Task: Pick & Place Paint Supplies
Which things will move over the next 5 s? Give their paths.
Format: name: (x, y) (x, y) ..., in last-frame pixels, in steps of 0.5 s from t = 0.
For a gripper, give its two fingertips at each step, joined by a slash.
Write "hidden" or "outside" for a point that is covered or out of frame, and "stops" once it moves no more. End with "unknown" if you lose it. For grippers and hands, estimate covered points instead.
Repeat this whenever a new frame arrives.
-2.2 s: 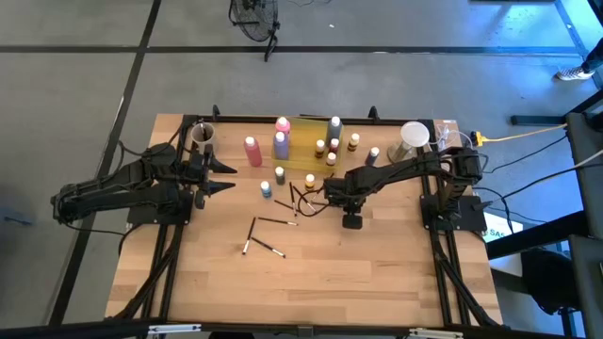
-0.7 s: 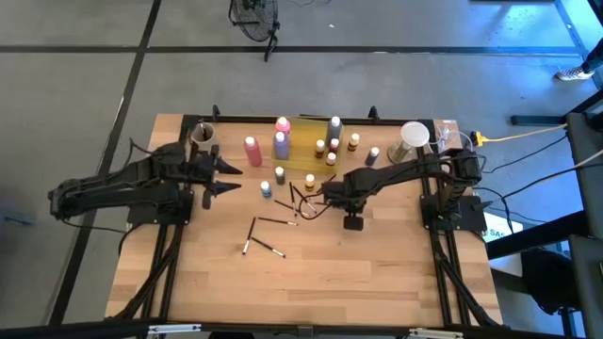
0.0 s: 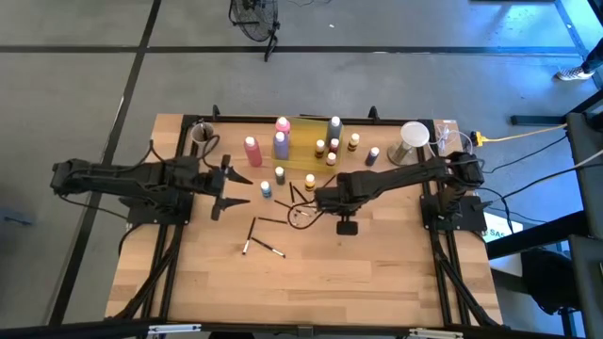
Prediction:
black paintbrush: (315, 207) (302, 198) (290, 189) (279, 182) (273, 185) (273, 186) (273, 186) (273, 186) (272, 186) (270, 183) (254, 168)
robot's left gripper: (253, 184)/(251, 201) (262, 189)/(261, 206) (270, 201)/(270, 208) (273, 190)/(272, 194) (278, 188)/(277, 190) (279, 186)/(279, 187) (279, 185)/(279, 186) (280, 182)/(279, 183) (280, 183)/(279, 184) (278, 180)/(278, 180) (271, 168)/(271, 169)
robot's right gripper: (342, 208)/(342, 208) (332, 197)/(332, 197) (315, 192)/(315, 192) (298, 195)/(298, 195) (295, 198)/(295, 198) (295, 200)/(295, 199) (295, 200)/(295, 200) (295, 200)/(295, 200) (294, 200)/(294, 200) (293, 200)/(293, 200) (294, 202)/(297, 193)

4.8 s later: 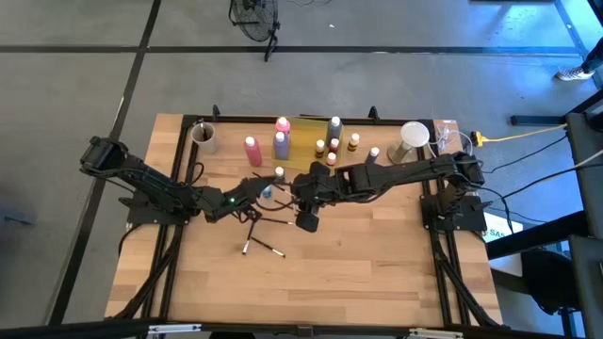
black paintbrush: (269, 182) (233, 147) (208, 144) (199, 144) (206, 143) (202, 136) (202, 134) hidden (211, 142) (219, 159) (229, 181)
robot's left gripper: (276, 177)/(276, 177) (248, 143)/(248, 143) (215, 138)/(215, 139) (207, 146)/(208, 147) (208, 145)/(209, 146) (206, 135)/(207, 136) (201, 131)/(202, 131) (204, 126)/(205, 126) (217, 136)/(218, 137) (224, 161)/(224, 162) (235, 180)/(235, 181)
robot's right gripper: (294, 203)/(296, 196) (297, 209)/(300, 199) (284, 209)/(287, 198) (280, 211)/(283, 200) (278, 216)/(279, 205) (277, 212)/(279, 201) (276, 209)/(278, 198) (273, 205)/(275, 194) (261, 213)/(262, 201) (250, 216)/(252, 194) (247, 201)/(251, 178)

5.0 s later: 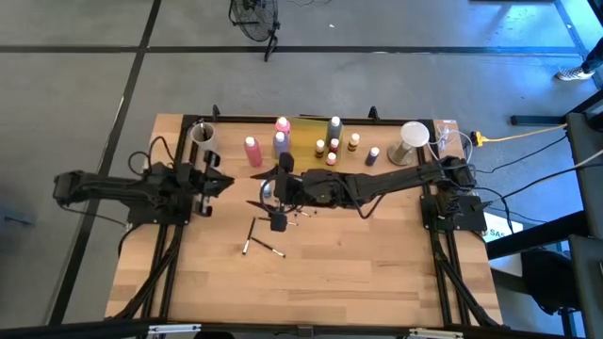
black paintbrush: (229, 181) (241, 189) (253, 193) stops
robot's left gripper: (235, 180)/(235, 181) (244, 189)/(244, 189) (256, 193)/(256, 193) (258, 193)/(258, 194) (258, 194)/(258, 195) (258, 194)/(258, 195) (258, 194)/(258, 195) (258, 194)/(258, 195) (258, 194)/(258, 195) (260, 195)/(259, 196) (264, 190)/(263, 196)
robot's right gripper: (247, 201)/(251, 178) (246, 199)/(250, 175) (246, 199)/(250, 175) (247, 191)/(249, 177) (248, 189)/(248, 188) (248, 190)/(248, 188) (247, 192)/(248, 185) (245, 192)/(245, 185) (245, 191)/(245, 186) (246, 190)/(246, 189) (248, 191)/(248, 190)

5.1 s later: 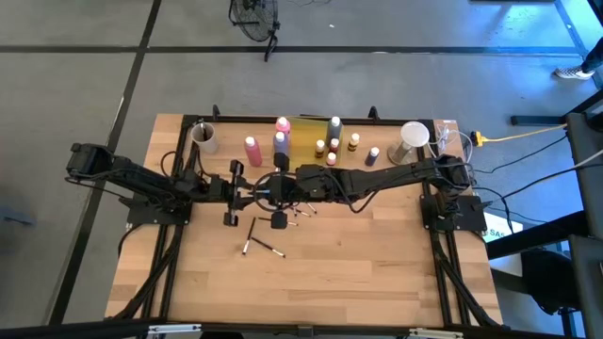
black paintbrush: (257, 193) (259, 191) (262, 188) (262, 184) (260, 180) (260, 180) (260, 181) (260, 181) (261, 181) (257, 179) (236, 161)
robot's left gripper: (264, 189)/(263, 197) (266, 187)/(265, 199) (259, 191)/(258, 202) (248, 176)/(249, 188) (255, 176)/(257, 188) (262, 172)/(265, 183) (261, 171)/(265, 182) (263, 176)/(264, 180) (263, 177)/(264, 178) (262, 176)/(262, 177) (243, 160)/(243, 161)
robot's right gripper: (248, 191)/(248, 190) (254, 188)/(254, 187) (259, 187)/(259, 186) (259, 182)/(259, 181) (257, 179)/(258, 178) (258, 180)/(258, 179) (258, 181)/(258, 179) (257, 180)/(257, 179) (256, 182)/(258, 178) (259, 183)/(265, 168) (262, 194)/(269, 175)

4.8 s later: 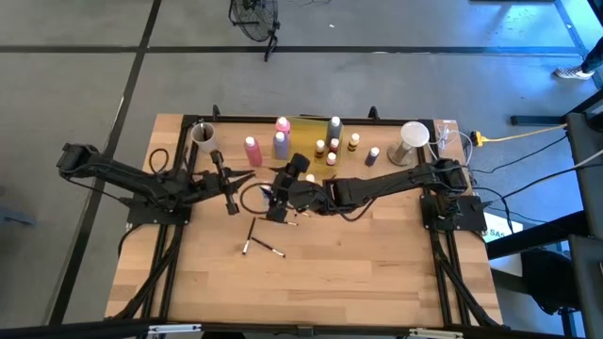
black paintbrush: (251, 175) (213, 140) (203, 130) hidden hidden hidden hidden hidden (206, 126) stops
robot's left gripper: (255, 172)/(256, 173) (216, 138)/(217, 139) (202, 122)/(203, 122) (203, 116)/(204, 116) (203, 116)/(204, 116) (203, 117)/(204, 117) (206, 119)/(207, 119) (206, 119)/(207, 120) (206, 120)/(208, 120) (207, 120)/(211, 122) (206, 120)/(212, 123)
robot's right gripper: (261, 186)/(270, 168) (262, 199)/(269, 180) (261, 217)/(266, 197) (261, 219)/(264, 198) (261, 224)/(265, 203) (263, 226)/(266, 206) stops

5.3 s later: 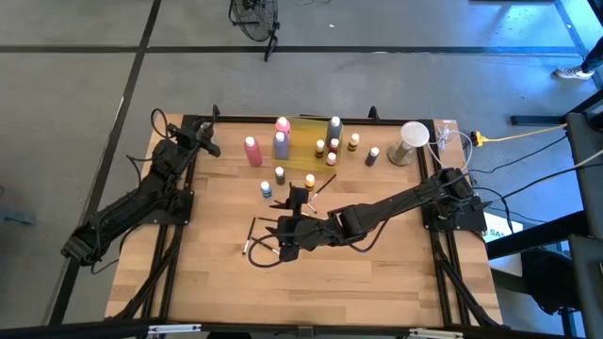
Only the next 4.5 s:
robot's left gripper: (206, 119)/(213, 123) (206, 118)/(215, 123) (217, 123)/(224, 130) (230, 135)/(234, 145) (243, 158)/(244, 169) (246, 170)/(244, 182) stops
robot's right gripper: (266, 227)/(270, 207) (268, 223)/(272, 203) (269, 213)/(275, 194) (267, 219)/(272, 200) (266, 226)/(270, 206) (277, 231)/(281, 211) (307, 199)/(322, 188) (305, 182)/(318, 171) (292, 184)/(304, 172) (296, 183)/(308, 170)

